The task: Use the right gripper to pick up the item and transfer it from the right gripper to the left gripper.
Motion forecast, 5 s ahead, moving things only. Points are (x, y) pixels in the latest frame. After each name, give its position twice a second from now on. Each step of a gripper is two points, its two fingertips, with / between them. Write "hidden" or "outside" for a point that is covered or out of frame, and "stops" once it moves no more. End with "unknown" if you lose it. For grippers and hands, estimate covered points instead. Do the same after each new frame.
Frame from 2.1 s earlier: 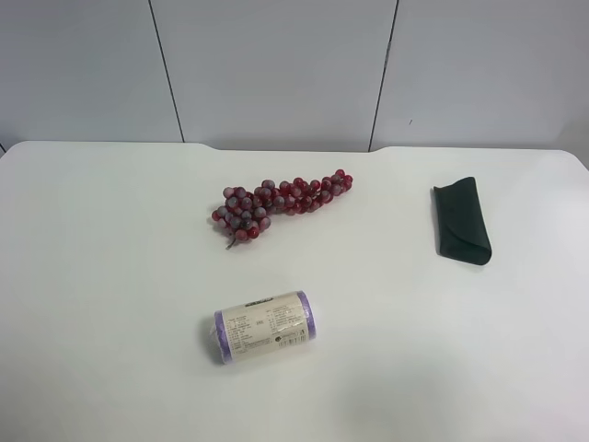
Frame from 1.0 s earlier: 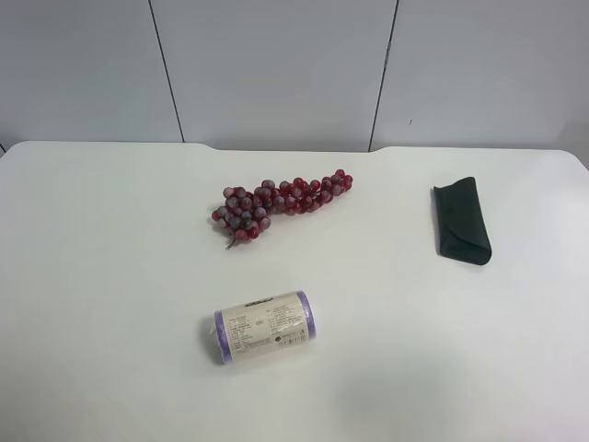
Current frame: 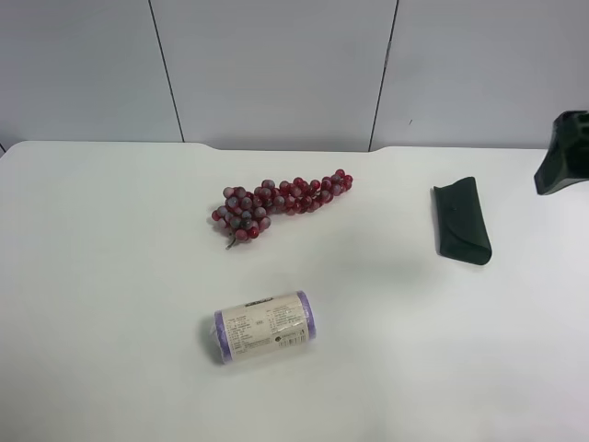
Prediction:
black leather glasses case: (462, 222) (462, 222) (462, 222) (462, 222) (462, 222) (462, 222) (464, 220) (467, 217) (475, 175) (426, 147) (357, 163)
right gripper: (539, 194)/(587, 196) (501, 212)/(580, 216) (471, 216)/(551, 221) (443, 233)/(514, 240) (437, 246)/(504, 251) (436, 247)/(498, 253) (442, 246)/(495, 250) (451, 245)/(494, 244) (463, 208)/(506, 203) (427, 189)/(464, 180) (381, 212)/(405, 194)

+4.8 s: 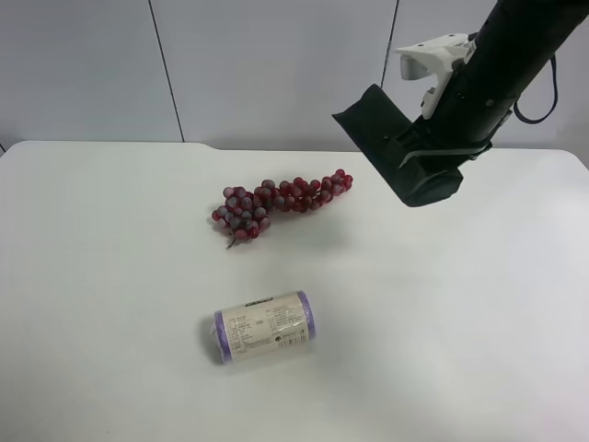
black leather glasses case: (399, 147) (314, 180) (292, 192) (269, 204) (245, 205) (215, 201) (158, 223) (135, 211) (143, 209) (153, 213) (155, 214)
left gripper: outside outside outside outside outside (74, 123)/(55, 219) (91, 107)/(69, 211) (126, 139)/(99, 227) (144, 168)/(125, 206) (145, 179)/(129, 201) (144, 182)/(129, 202)
right gripper: (410, 192)/(442, 179) (353, 233)/(367, 210) (336, 247)/(352, 221) (319, 262)/(336, 232) (300, 271)/(318, 238) (274, 276)/(292, 239) (232, 308)/(254, 265) (207, 301)/(230, 258) (207, 298)/(229, 256) (185, 306)/(222, 216) (226, 297)/(262, 175)

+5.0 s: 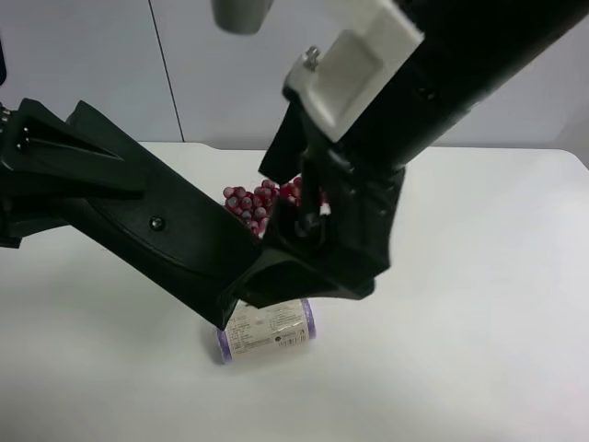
black leather glasses case: (156, 214) (156, 214) (156, 214) (156, 215) (156, 215) (156, 215) (153, 219) (148, 203) (130, 184) (113, 189) (101, 203)
left gripper: (144, 182)/(129, 202) (144, 183)/(129, 202) (143, 183)/(128, 202) (143, 183)/(128, 203) (143, 183)/(128, 203) (143, 183)/(128, 203) (143, 190)/(128, 208) (146, 183)/(133, 199) (127, 168)/(118, 183) (110, 174)/(103, 188) (104, 181)/(91, 203)

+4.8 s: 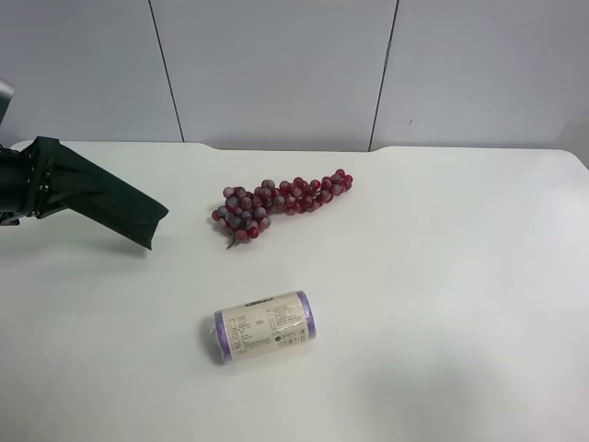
black leather glasses case: (102, 196) (99, 218) (108, 235) (121, 247) stops
left gripper: (101, 182)/(94, 197) (110, 180)/(86, 217) (99, 172)/(71, 202) (73, 156)/(47, 169) (41, 127)/(9, 146) outside outside outside outside outside outside

